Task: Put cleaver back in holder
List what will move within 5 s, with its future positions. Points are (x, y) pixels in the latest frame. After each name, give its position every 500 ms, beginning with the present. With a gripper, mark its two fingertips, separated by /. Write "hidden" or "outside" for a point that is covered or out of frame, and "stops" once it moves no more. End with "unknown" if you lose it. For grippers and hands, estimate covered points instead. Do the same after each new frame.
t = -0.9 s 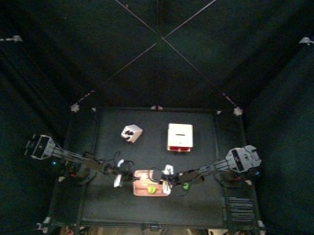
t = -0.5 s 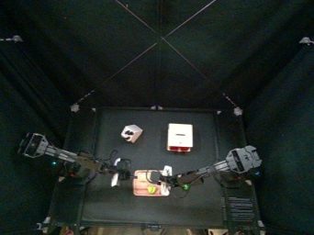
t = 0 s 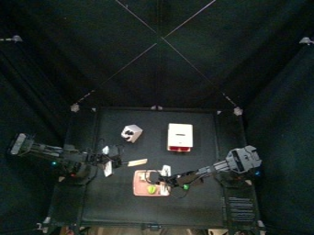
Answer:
toy cleaver: (134, 163) (125, 147) (116, 135) (113, 133) (116, 134) (117, 135) (117, 135) (118, 135) (119, 134) (120, 133) (121, 132)
robot's left gripper: (124, 163)/(124, 167) (115, 148)/(116, 152) (106, 137)/(108, 140) (105, 134)/(108, 137) (108, 136)/(111, 139) (108, 137)/(111, 140) (109, 138)/(112, 140) (109, 137)/(112, 140) (110, 137)/(113, 140) (112, 133)/(114, 136) (112, 135)/(115, 138)
robot's right gripper: (155, 183)/(155, 178) (152, 182)/(153, 176) (157, 175)/(158, 170) (160, 174)/(161, 169) stops

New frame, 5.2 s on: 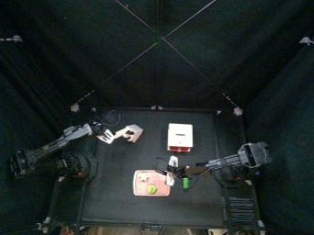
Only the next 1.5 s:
toy cleaver: (121, 132) (124, 131) (127, 130) (130, 128)
robot's left gripper: (112, 134)/(115, 137) (115, 132)/(118, 134) (119, 129)/(122, 132) (123, 126)/(126, 129)
robot's right gripper: (160, 173)/(161, 168) (160, 173)/(161, 168) (155, 168)/(157, 163) (153, 156)/(155, 152)

